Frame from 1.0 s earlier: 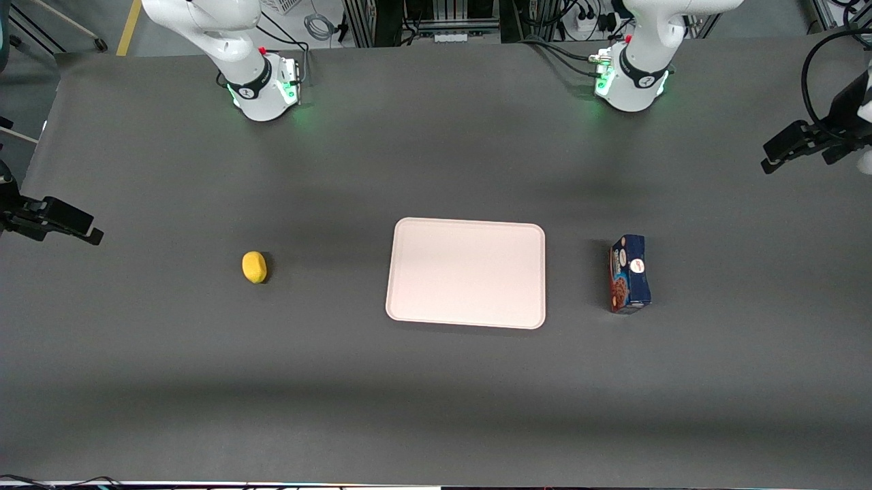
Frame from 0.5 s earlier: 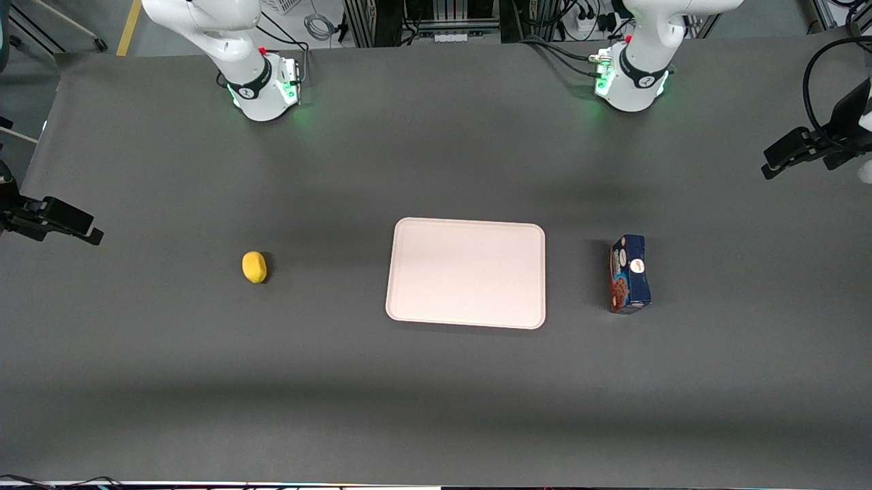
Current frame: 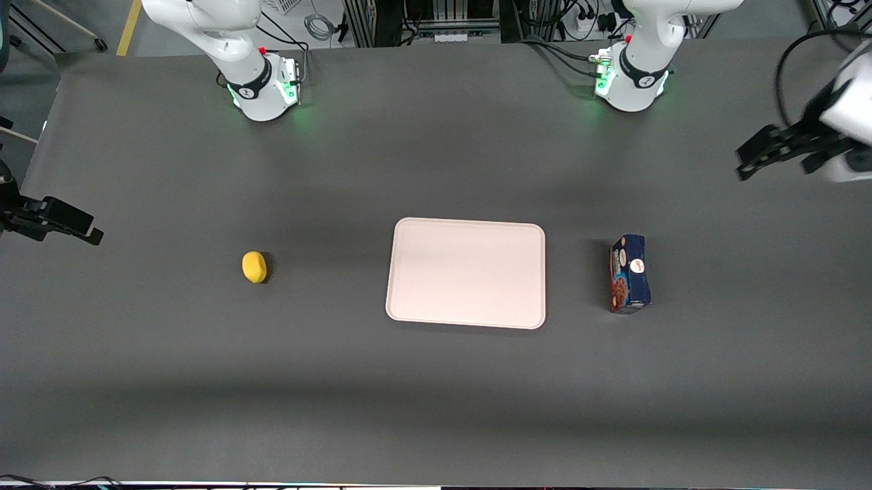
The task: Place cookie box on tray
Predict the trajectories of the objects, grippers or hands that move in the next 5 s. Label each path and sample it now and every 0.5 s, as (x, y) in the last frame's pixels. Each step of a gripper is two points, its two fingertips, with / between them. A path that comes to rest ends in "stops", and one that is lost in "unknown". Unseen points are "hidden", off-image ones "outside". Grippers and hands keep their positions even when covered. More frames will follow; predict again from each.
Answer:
blue cookie box: (628, 274) (628, 274) (628, 274) (628, 274) (632, 274) (631, 267) (601, 260) (552, 272) (529, 277) stops
right gripper: (738, 169)/(743, 178) (644, 248)/(655, 253) (618, 273)/(652, 276) (610, 272)/(644, 275) (617, 272)/(646, 275) (617, 265)/(647, 266) (587, 258)/(618, 257) (535, 269)/(565, 271) (510, 274)/(542, 277) (538, 260)/(566, 264) (626, 220)/(639, 226)

